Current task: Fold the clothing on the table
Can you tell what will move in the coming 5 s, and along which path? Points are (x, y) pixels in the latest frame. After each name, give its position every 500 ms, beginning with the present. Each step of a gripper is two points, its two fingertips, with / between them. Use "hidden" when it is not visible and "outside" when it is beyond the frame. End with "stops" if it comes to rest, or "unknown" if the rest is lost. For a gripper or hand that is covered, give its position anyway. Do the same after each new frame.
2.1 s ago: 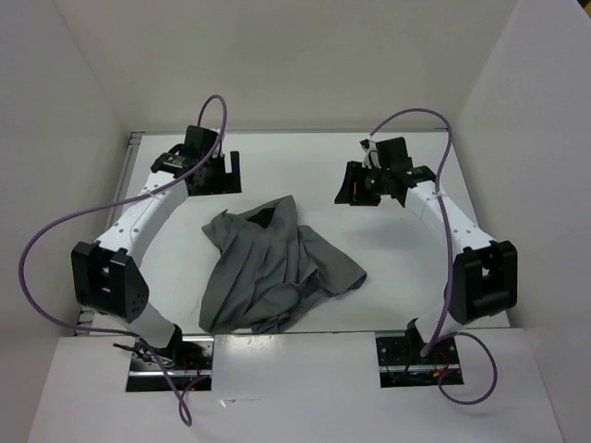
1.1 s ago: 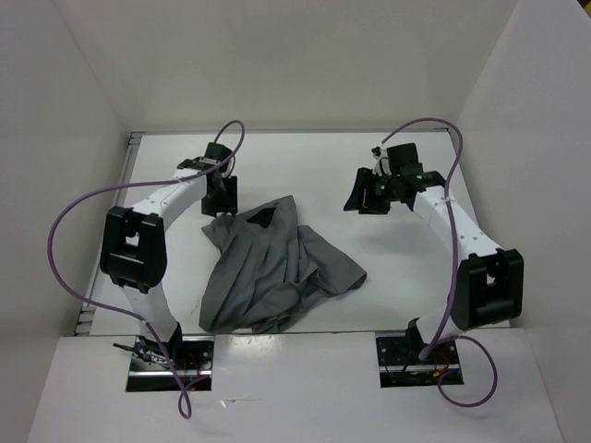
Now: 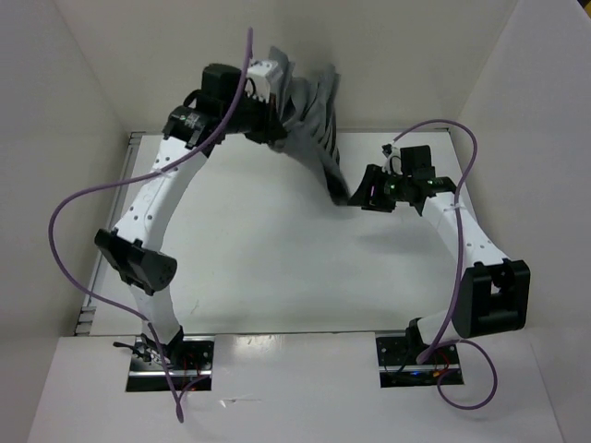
grey pleated skirt: (309, 122) (291, 183) (297, 191) (285, 215) (272, 240) (260, 263) (261, 264) (262, 265) (285, 271) (288, 270) (292, 269)
robot's left gripper: (286, 133)/(286, 133) (269, 165)/(269, 165) (283, 145)/(283, 145) (254, 153)/(254, 153) (233, 193)/(233, 193) (232, 204)/(232, 204) (231, 206)/(231, 206) (229, 209)/(229, 209) (231, 216)/(231, 216) (231, 218)/(244, 206) (252, 201)/(269, 199)
robot's right gripper: (349, 203)/(361, 206) (348, 202)/(360, 206) (361, 193)/(374, 198) (375, 183)/(390, 190) (342, 213)/(353, 217) (333, 226)/(337, 228) (331, 229)/(335, 232) (325, 229)/(325, 229) (350, 224)/(350, 224) (358, 222)/(358, 222) (353, 205)/(358, 207)

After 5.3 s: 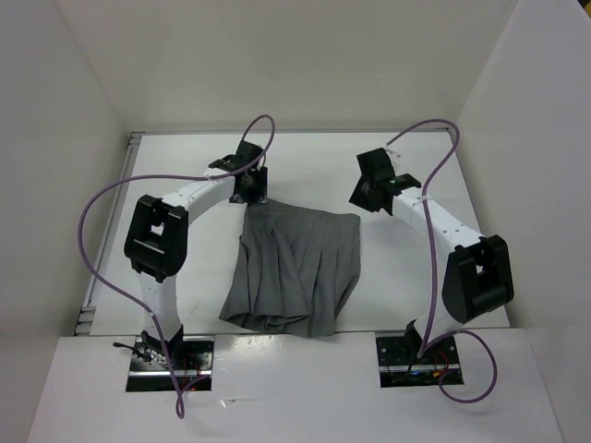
grey pleated skirt: (295, 268) (295, 268) (295, 269) (292, 246) (284, 252) (283, 255) (283, 255) (283, 255) (289, 255) (298, 254) (302, 256)
robot's left gripper: (243, 201)/(262, 201) (245, 207)/(256, 208) (258, 212)/(258, 212) (257, 172)/(257, 172) (235, 215)/(235, 215) (235, 216)/(235, 216) (235, 216)/(235, 216) (235, 217)/(235, 217) (225, 206)/(225, 206) (229, 200)/(229, 200) (233, 220)/(233, 220)
robot's right gripper: (355, 201)/(360, 203) (355, 204)/(360, 207) (356, 206)/(361, 209) (361, 205)/(367, 208) (353, 204)/(360, 208) (336, 211)/(342, 214) (325, 199)/(330, 202) (311, 197)/(314, 199) (332, 192)/(332, 192) (345, 193)/(345, 193) (349, 216)/(349, 216)

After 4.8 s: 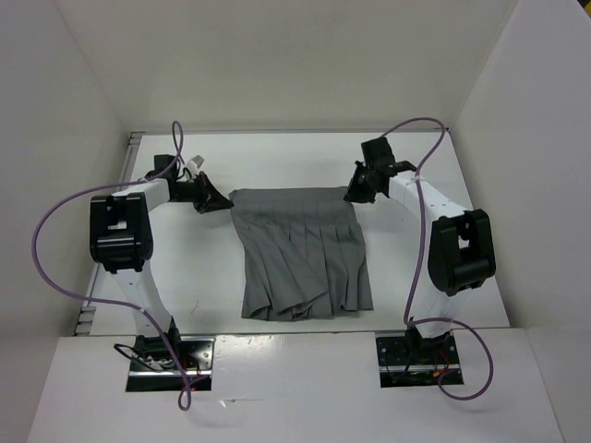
grey pleated skirt: (303, 254) (301, 259) (299, 265) (297, 269) (297, 245) (299, 178) (301, 152) (311, 205) (303, 208) (301, 217) (301, 230)
robot's left gripper: (231, 205)/(231, 205) (229, 224)/(229, 224) (227, 223)/(227, 223) (227, 223)/(227, 223) (228, 220)/(228, 220) (217, 99)/(217, 99) (223, 151)/(223, 151) (207, 140)/(207, 140) (237, 168)/(237, 168) (236, 158)/(236, 158) (238, 209)/(238, 209)
robot's right gripper: (349, 199)/(349, 199) (353, 227)/(364, 232) (348, 220)/(360, 225) (338, 212)/(344, 216) (335, 212)/(335, 212) (364, 115)/(364, 115) (370, 148)/(370, 148) (397, 128)/(397, 128) (352, 165)/(352, 165) (358, 155)/(358, 155) (360, 200)/(360, 200)

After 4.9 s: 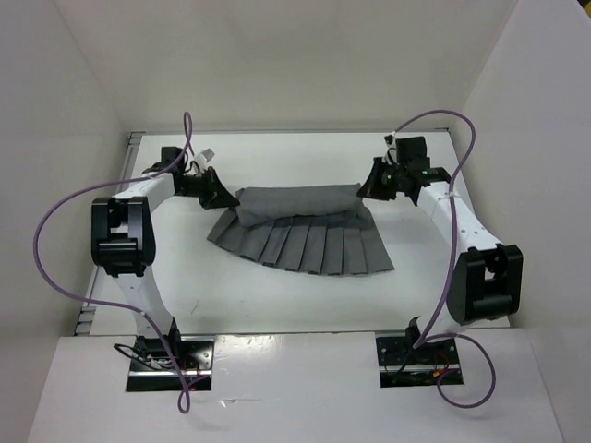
grey pleated skirt: (303, 228) (292, 244) (290, 247) (290, 247) (291, 247) (291, 247) (291, 246) (293, 237) stops
robot's left gripper: (237, 203)/(237, 203) (230, 221)/(231, 220) (204, 192)/(220, 185) (210, 209)/(224, 201) (218, 221)/(231, 212) (234, 221)/(241, 215) (241, 215)/(241, 215) (244, 171)/(244, 171) (237, 180)/(249, 172) (262, 176)/(262, 176) (254, 227)/(254, 227)
robot's right gripper: (360, 193)/(360, 193) (342, 249)/(345, 249) (343, 234)/(352, 235) (324, 239)/(328, 240) (327, 252)/(331, 252) (328, 258)/(332, 259) (332, 268)/(337, 269) (331, 275)/(336, 276) (327, 263)/(334, 264) (324, 243)/(332, 246) (328, 261)/(335, 263)

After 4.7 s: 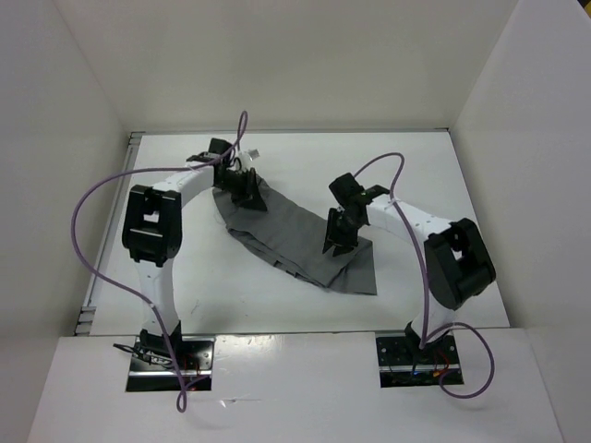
grey pleated skirt: (294, 236) (290, 237) (285, 235) (280, 232) (277, 231) (283, 232) (288, 228) (286, 224) (281, 225) (276, 226) (273, 224)
robot's left gripper: (266, 208)/(266, 208) (253, 238)/(253, 238) (223, 205)/(247, 201) (182, 230)/(209, 223) (194, 236)/(216, 226) (218, 238)/(234, 227) (229, 222)/(229, 222) (230, 217)/(230, 217) (232, 209)/(232, 209) (251, 179)/(251, 179) (254, 178)/(254, 178)
robot's right gripper: (324, 252)/(332, 254) (330, 248)/(336, 251) (335, 200)/(343, 202) (336, 211)/(343, 214) (336, 212)/(343, 214) (335, 213)/(342, 215) (311, 216)/(315, 216) (289, 208)/(289, 208) (280, 211)/(280, 211) (254, 220)/(254, 220) (250, 203)/(250, 203)

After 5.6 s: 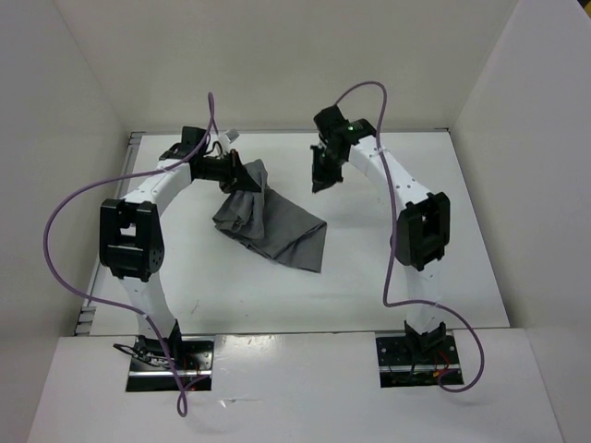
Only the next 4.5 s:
grey pleated skirt: (270, 221) (279, 228) (280, 230) (283, 228) (286, 227) (289, 225) (290, 225) (290, 226) stops
robot's left gripper: (261, 190)/(261, 190) (269, 197)/(269, 197) (285, 208)/(285, 208) (298, 219)/(298, 219) (304, 209)/(312, 203) (287, 172)/(295, 166) (267, 214)/(272, 210) (261, 234)/(266, 231) (249, 196)/(263, 194) (234, 234)/(249, 227)
robot's right gripper: (313, 192)/(313, 192) (319, 245)/(319, 245) (308, 232)/(308, 232) (308, 225)/(308, 225) (308, 225)/(308, 225) (347, 194)/(348, 194) (321, 195)/(322, 196) (336, 248)/(337, 248) (341, 209)/(354, 214) (345, 226)/(360, 237)

